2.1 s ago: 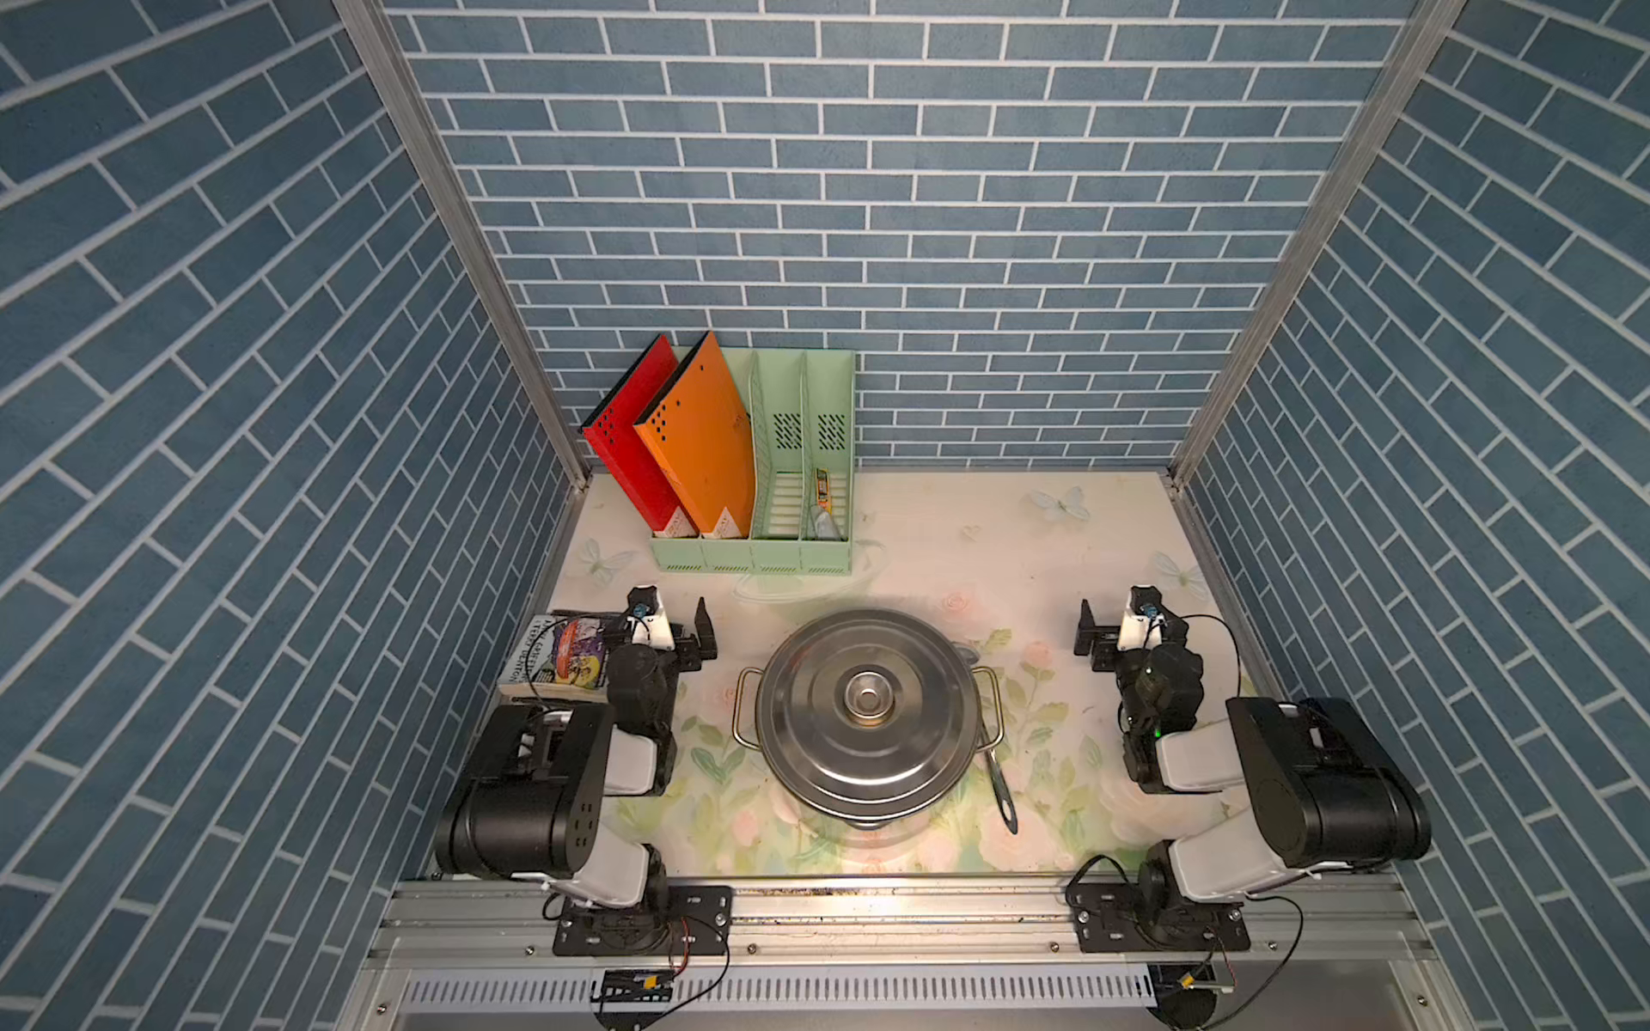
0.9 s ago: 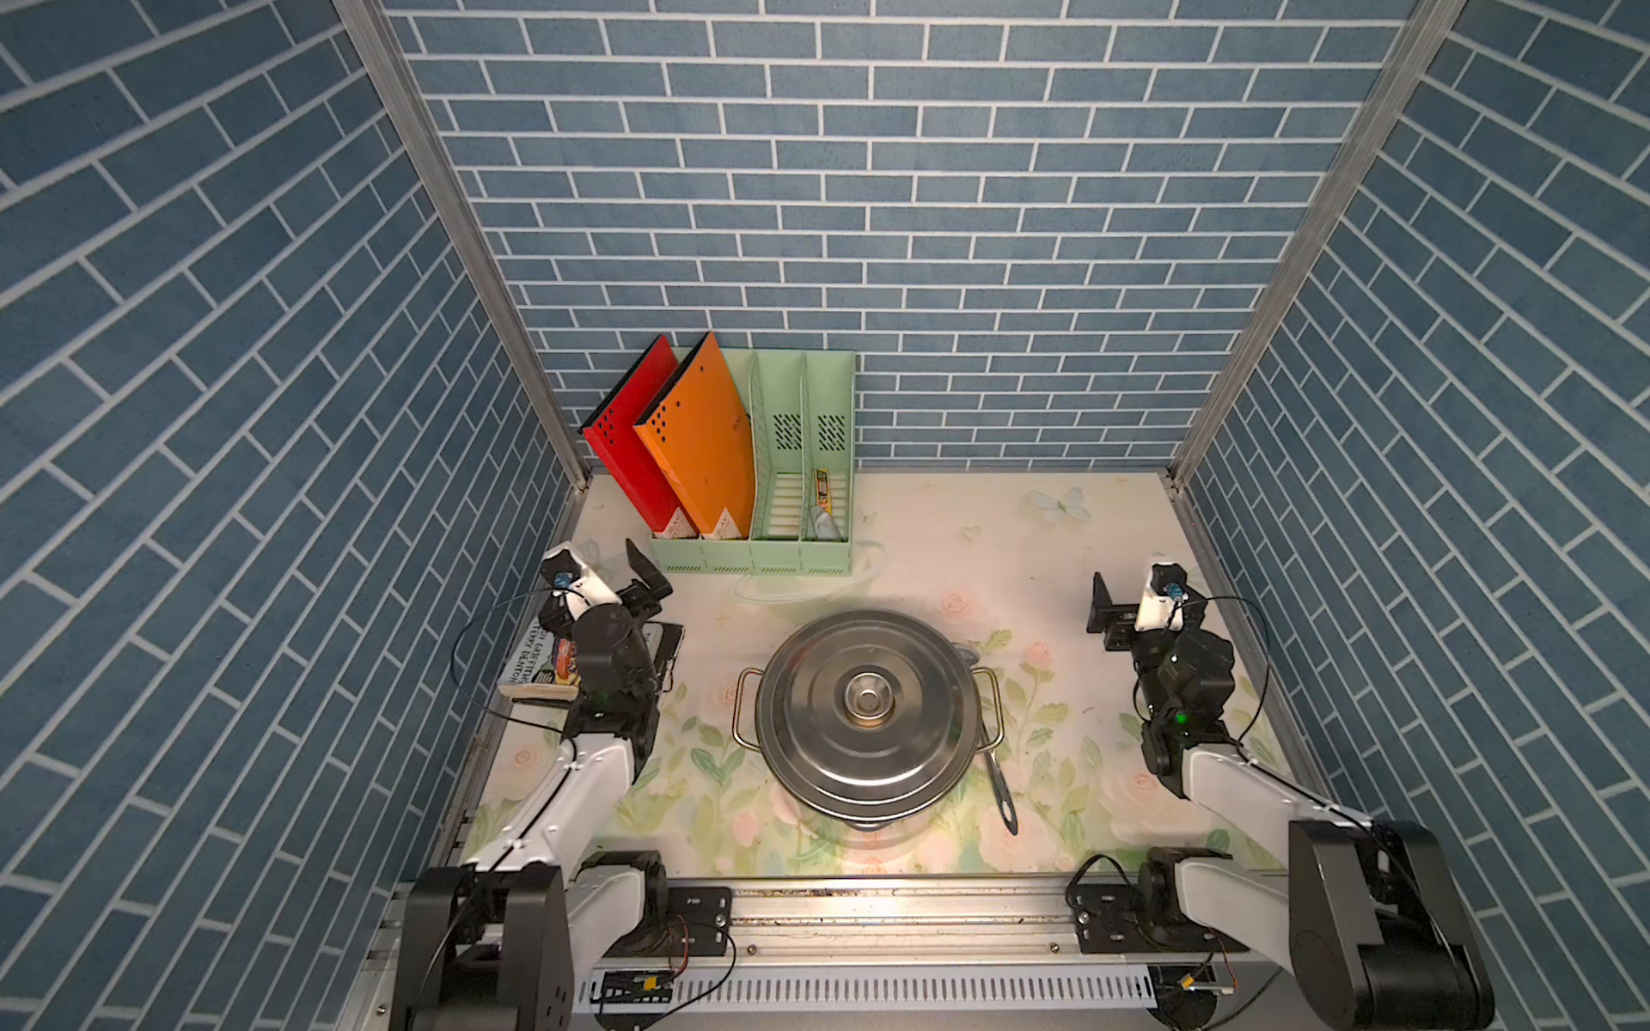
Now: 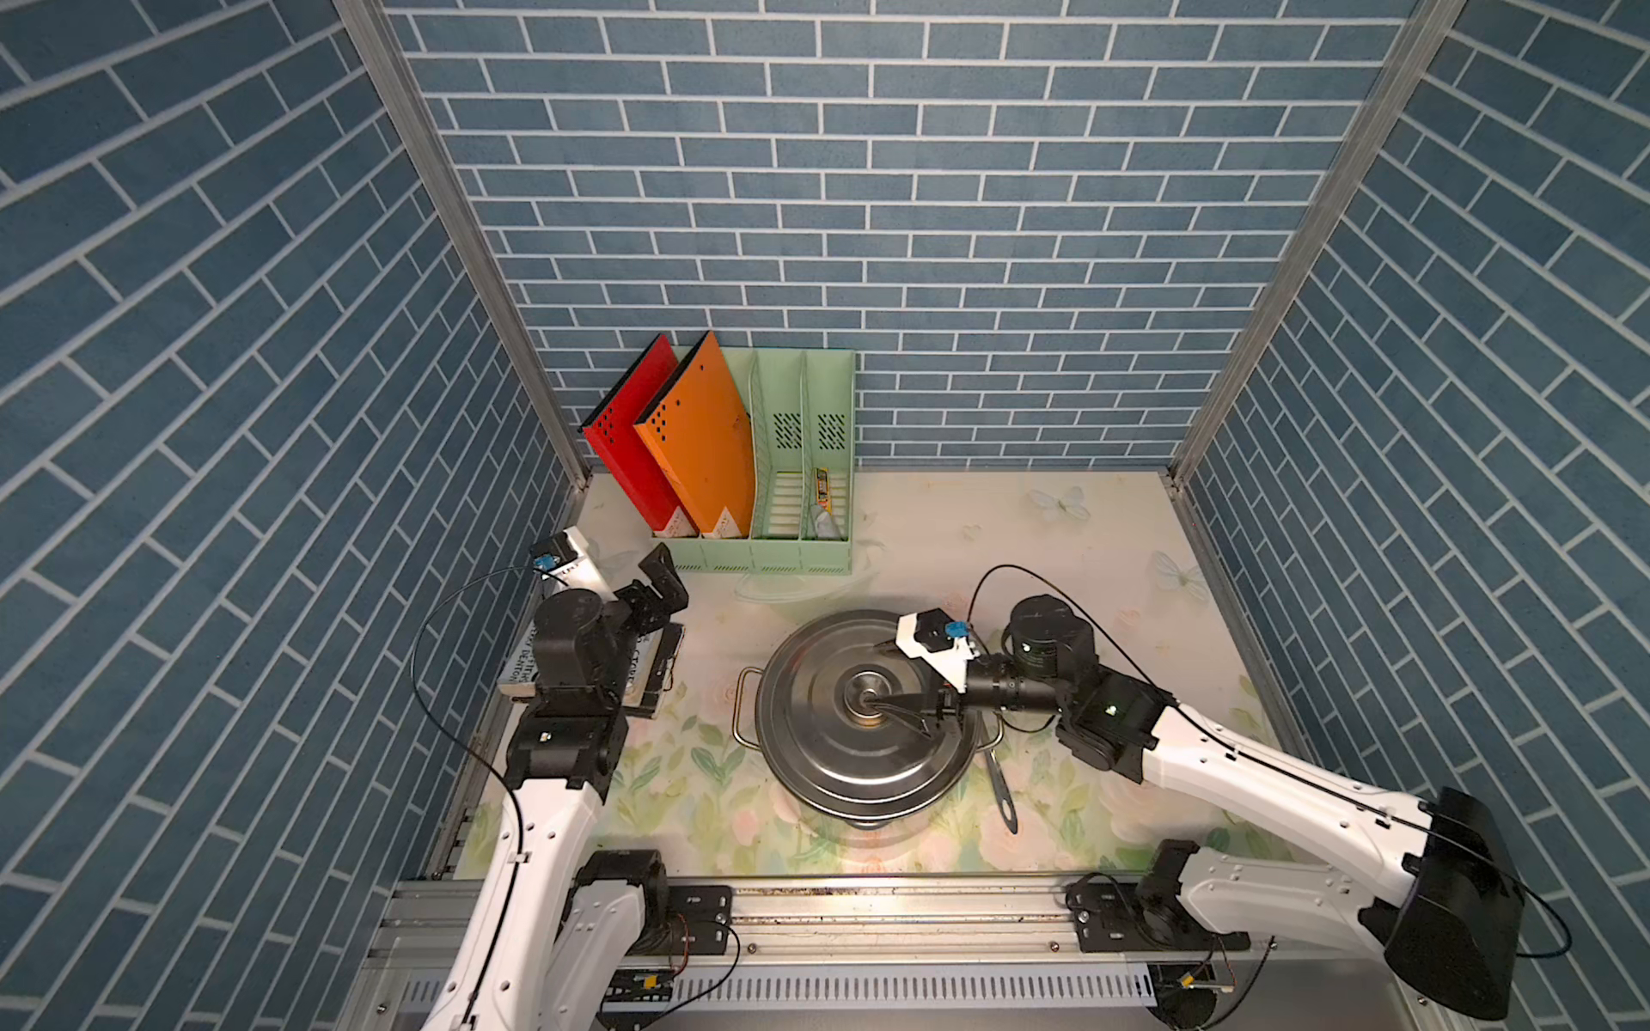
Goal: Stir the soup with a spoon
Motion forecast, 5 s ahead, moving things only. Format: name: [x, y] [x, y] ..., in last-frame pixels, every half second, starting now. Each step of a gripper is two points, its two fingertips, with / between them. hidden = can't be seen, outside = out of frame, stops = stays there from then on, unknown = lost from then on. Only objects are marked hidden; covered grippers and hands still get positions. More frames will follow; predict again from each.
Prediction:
steel pot lid: [866, 711] [866, 711] [866, 711] [865, 710] [861, 704] [909, 636] [1040, 544] [1102, 602] stops
robot's right gripper: [868, 701]/[877, 651] [841, 722]/[850, 674] [841, 715]/[851, 670] [844, 715]/[856, 668] [842, 713]/[853, 669] [836, 632]/[852, 587] [1064, 518]/[1103, 513] [1090, 575]/[1127, 578] stops

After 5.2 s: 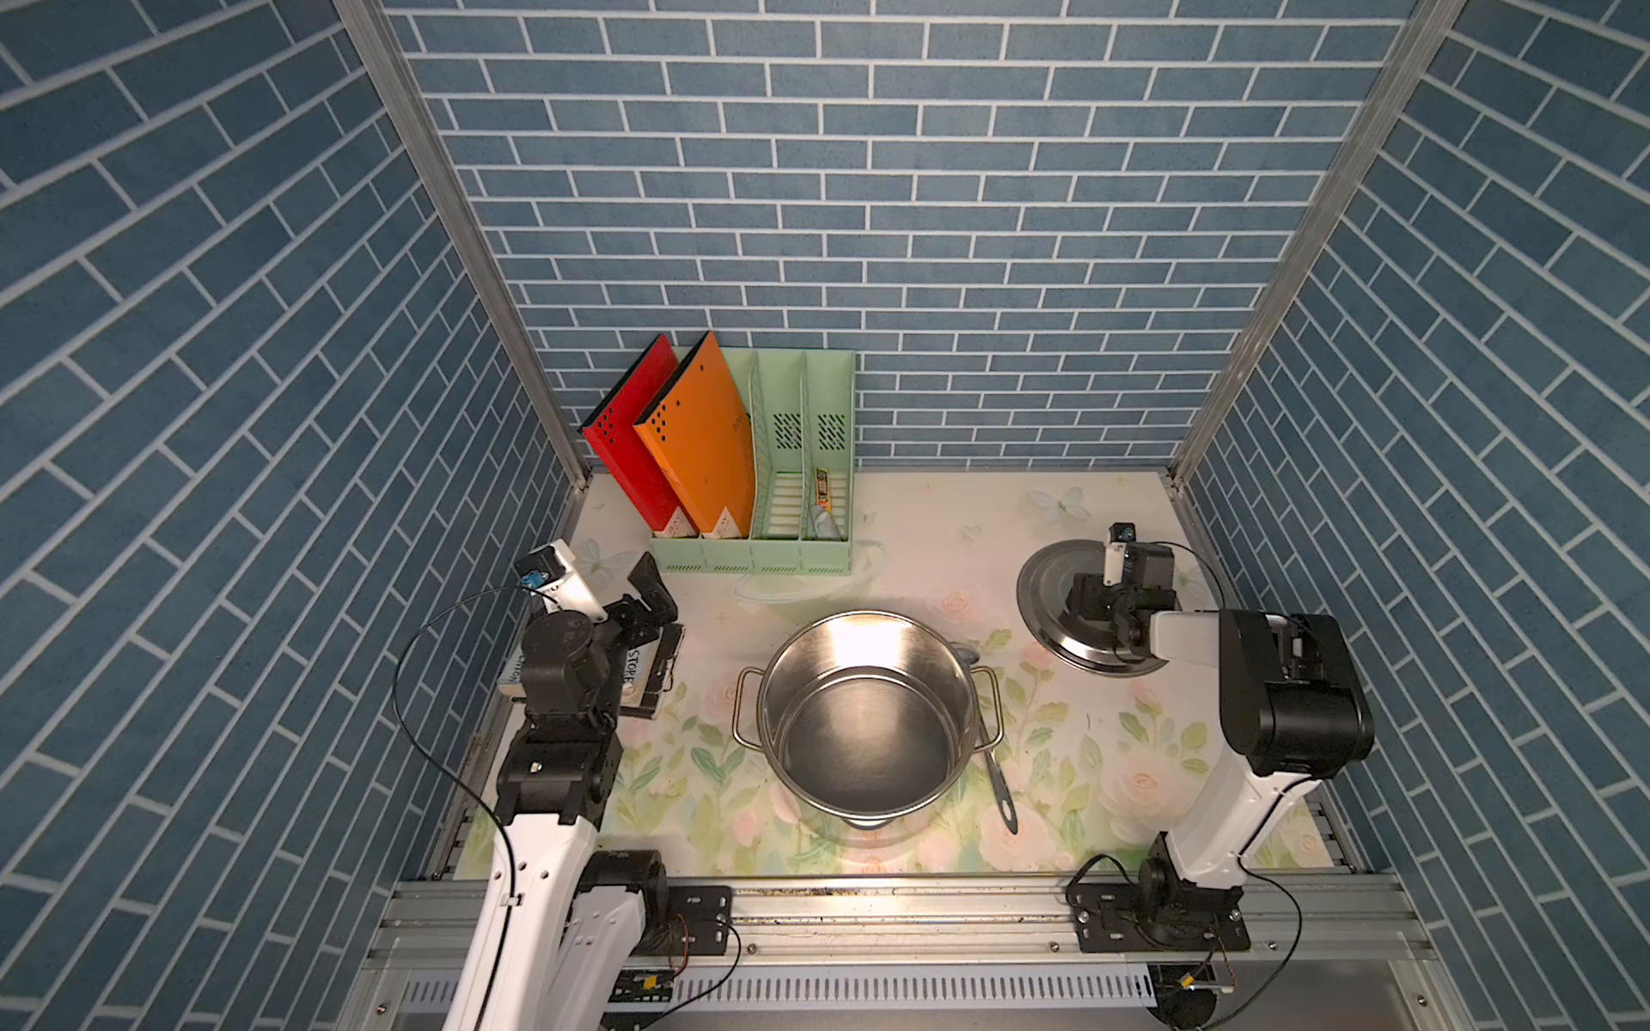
steel ladle: [987, 735] [987, 735] [987, 735] [987, 735] [987, 735] [987, 735] [987, 735] [1011, 653] [1003, 563] [939, 574] [899, 600]
robot's left gripper: [578, 585]/[649, 557] [575, 586]/[647, 556] [574, 578]/[646, 550] [574, 577]/[647, 550] [575, 577]/[648, 550] [575, 577]/[648, 550] [575, 576]/[648, 550] [578, 560]/[654, 539] [799, 512]/[861, 573] [903, 638]/[898, 675] [929, 665]/[924, 680]
robot's right gripper: [1078, 581]/[1125, 583] [1075, 549]/[1128, 550] [1004, 696]/[1035, 693] [988, 733]/[1003, 731] [983, 741]/[995, 741] [978, 736]/[985, 736] [976, 734]/[978, 735] [988, 686]/[988, 687] [1032, 536]/[1032, 536] [935, 577]/[935, 578] [891, 608]/[891, 609]

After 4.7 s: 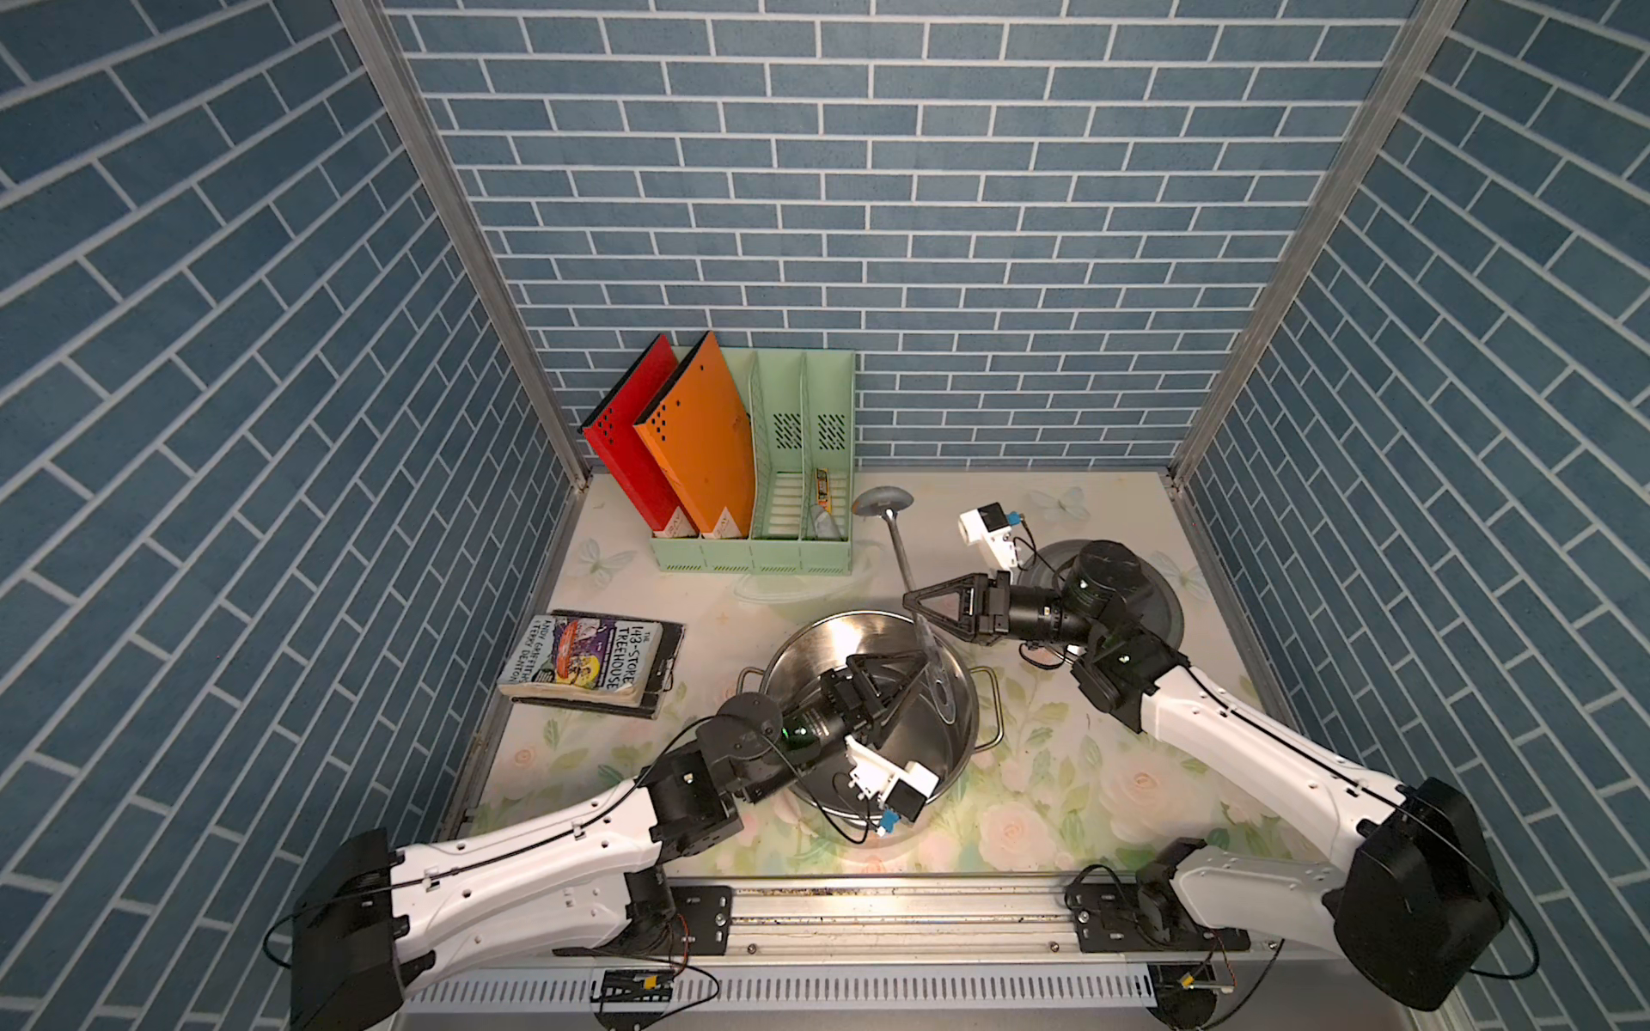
steel ladle: [907, 593] [894, 603] [887, 603] [829, 552] [825, 701] [804, 706] [848, 688] [895, 695] [901, 741] [851, 760] [802, 740]
robot's left gripper: [925, 658]/[918, 684] [928, 668]/[925, 675] [927, 651]/[927, 653] [849, 508]/[855, 513] [852, 625]/[856, 629] [838, 630]/[841, 633] [871, 616]/[874, 619] [938, 630]/[941, 633] [954, 685]/[956, 690] [872, 693]/[875, 697] [806, 656]/[810, 658]
robot's right gripper: [908, 598]/[908, 599] [887, 612]/[887, 613] [917, 594]/[913, 597] [1047, 580]/[1084, 560] [1052, 589]/[1105, 574] [1038, 589]/[1091, 573] [1040, 589]/[1093, 572] [1059, 593]/[1113, 575] [1058, 593]/[1112, 574] [1045, 594]/[1098, 574] [1037, 592]/[1089, 571]

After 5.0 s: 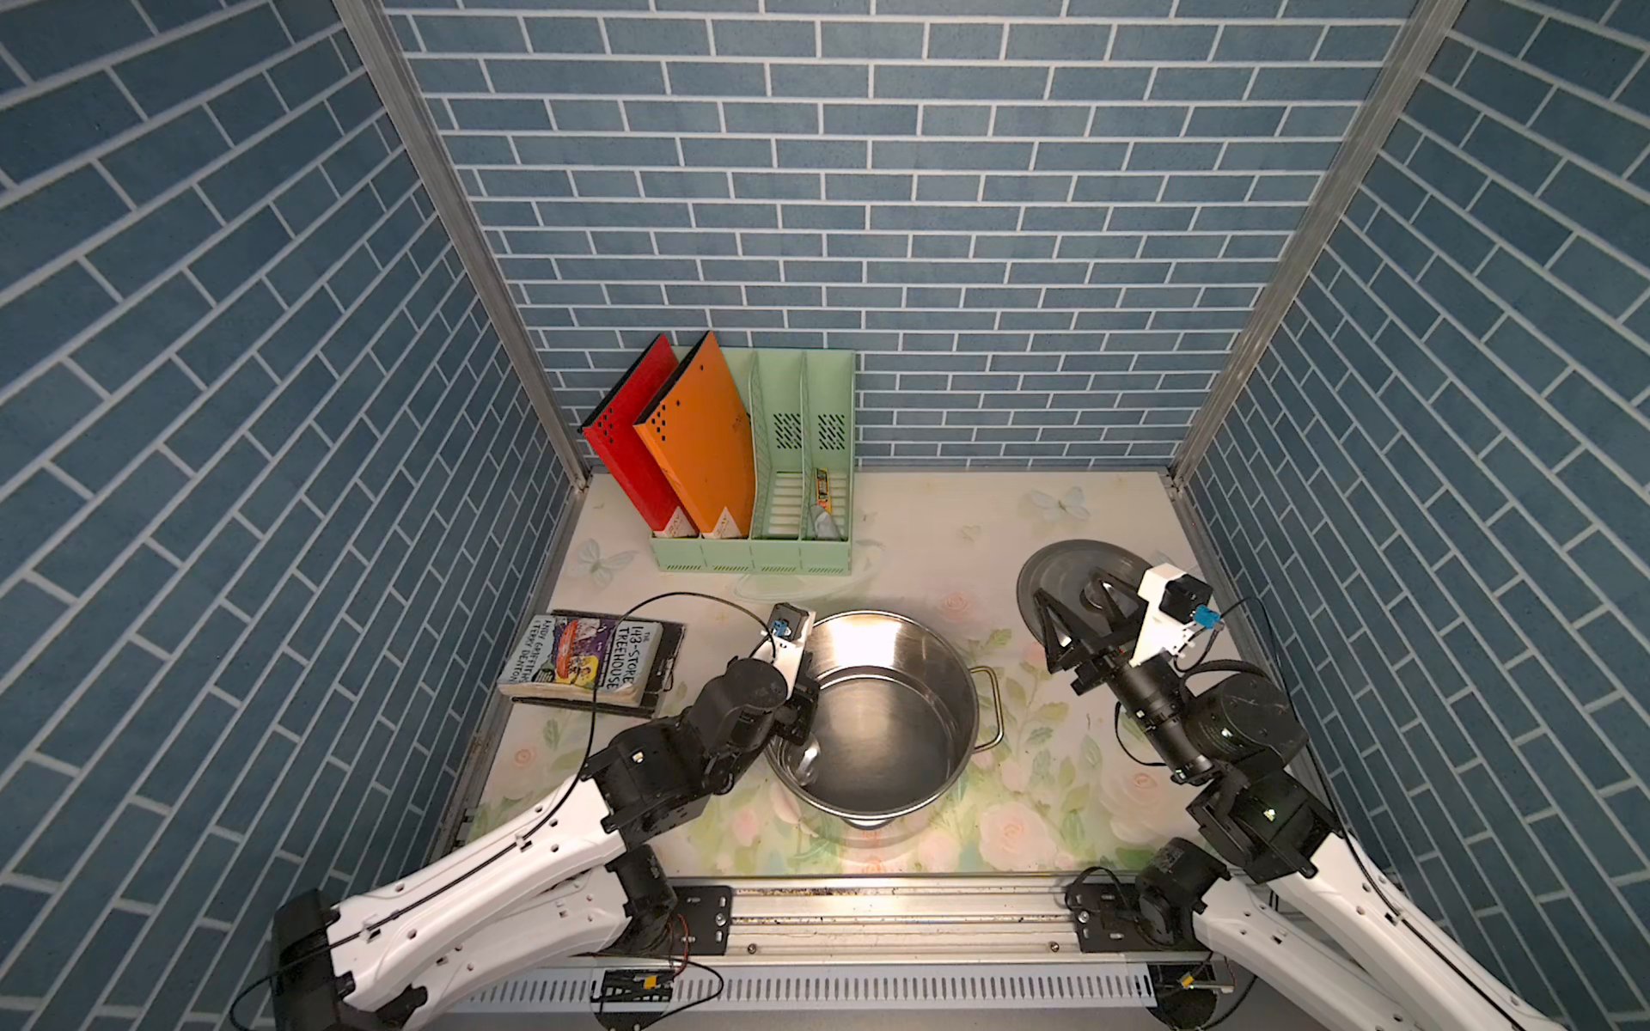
steel ladle: [802, 740] [858, 678] [918, 706] [904, 764] [830, 764] [811, 716] [879, 679] [931, 715] [895, 760] [830, 760] [822, 720]
robot's left gripper: [806, 656]/[810, 658] [873, 605]/[877, 607] [965, 638]/[968, 641] [943, 708]/[946, 712] [834, 690]/[838, 692] [805, 634]/[809, 635] [895, 593]/[899, 596] [973, 638]/[976, 641] [943, 701]/[946, 704] [845, 686]/[849, 689] [825, 635]/[829, 636]
robot's right gripper: [1037, 592]/[1089, 571] [1058, 597]/[1110, 575] [1079, 605]/[1132, 585] [1065, 604]/[1118, 585] [1040, 598]/[1092, 578] [1048, 598]/[1099, 577] [1073, 606]/[1125, 586] [1084, 608]/[1137, 590] [1076, 604]/[1129, 587] stops

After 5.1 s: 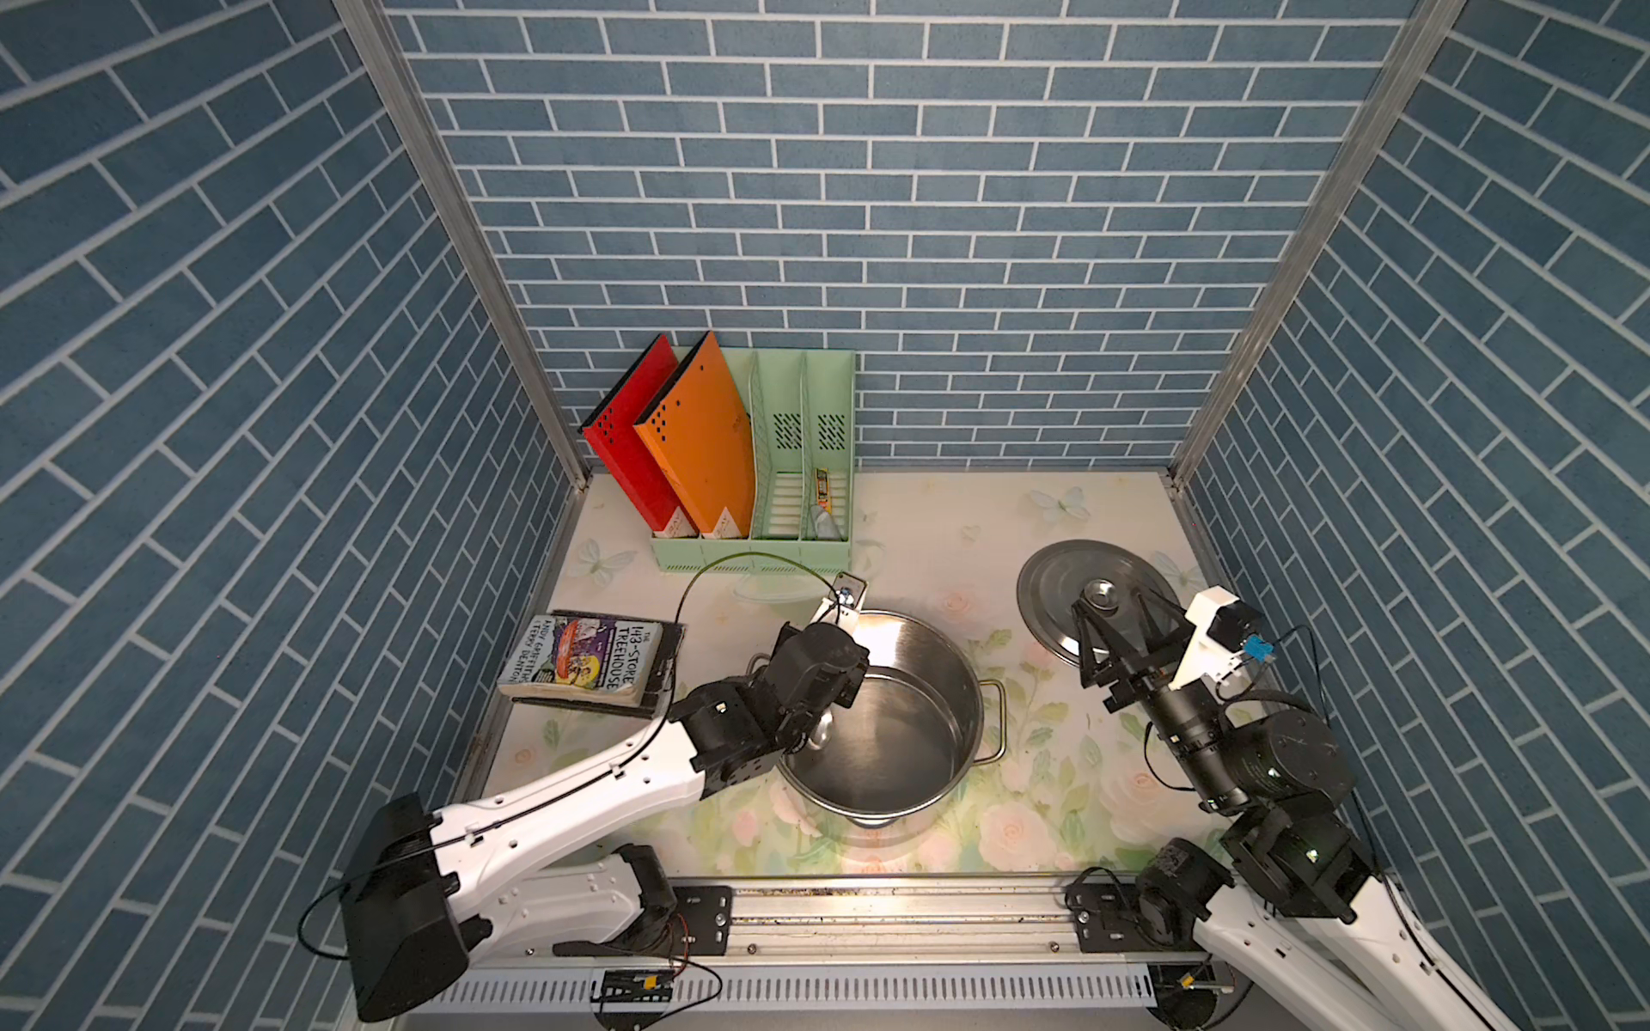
steel ladle: [825, 706] [902, 675] [920, 729] [854, 766] [820, 733] [882, 676] [925, 710] [882, 754] [825, 732] [852, 704] [915, 699]
robot's left gripper: [842, 622]/[846, 623] [928, 596]/[931, 598] [967, 662]/[970, 666] [885, 703]/[888, 707] [812, 649]/[816, 650] [890, 591]/[893, 593] [991, 646]/[994, 649] [935, 699]/[937, 703] [828, 650]/[832, 652] [873, 601]/[877, 603] [944, 615]/[947, 618]

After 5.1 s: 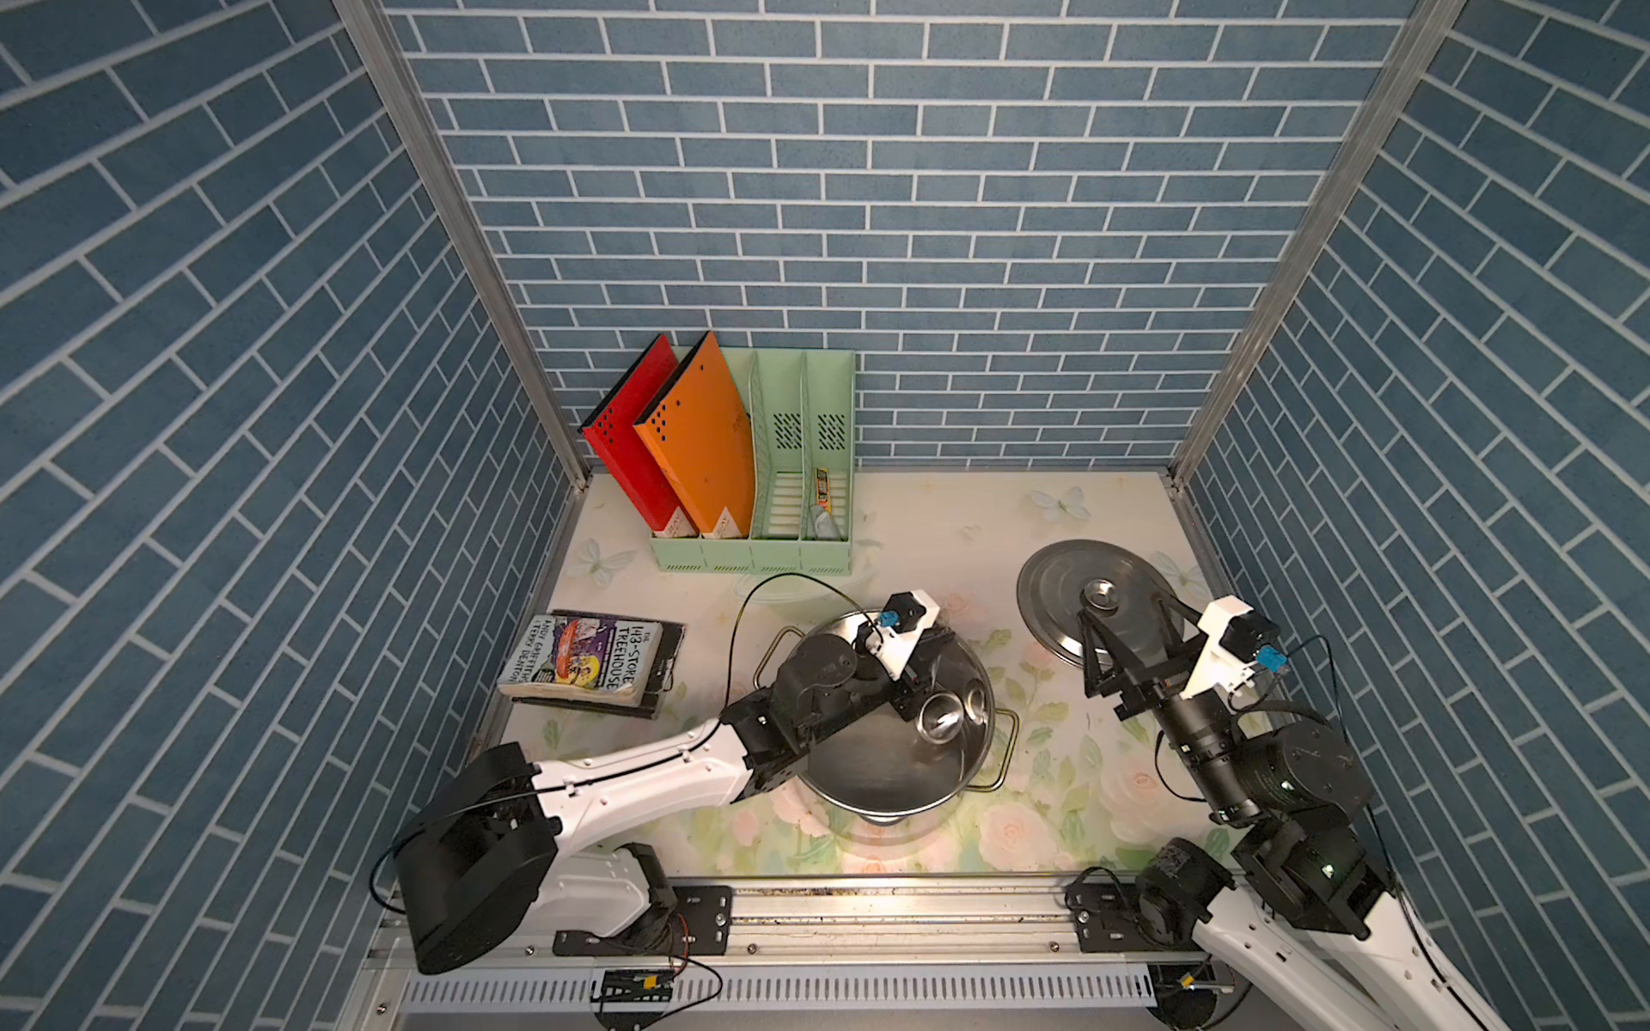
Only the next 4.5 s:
steel ladle: [928, 699] [892, 750] [833, 741] [856, 711] [923, 680] [911, 739] [845, 754] [840, 723] [911, 688] [928, 747]
robot's left gripper: [950, 633]/[953, 636] [929, 699]/[931, 703] [829, 669]/[833, 671] [851, 616]/[855, 618] [950, 607]/[953, 609] [960, 684]/[963, 688] [853, 689]/[856, 691] [838, 629]/[841, 631] [933, 605]/[937, 607] [965, 685]/[968, 689]

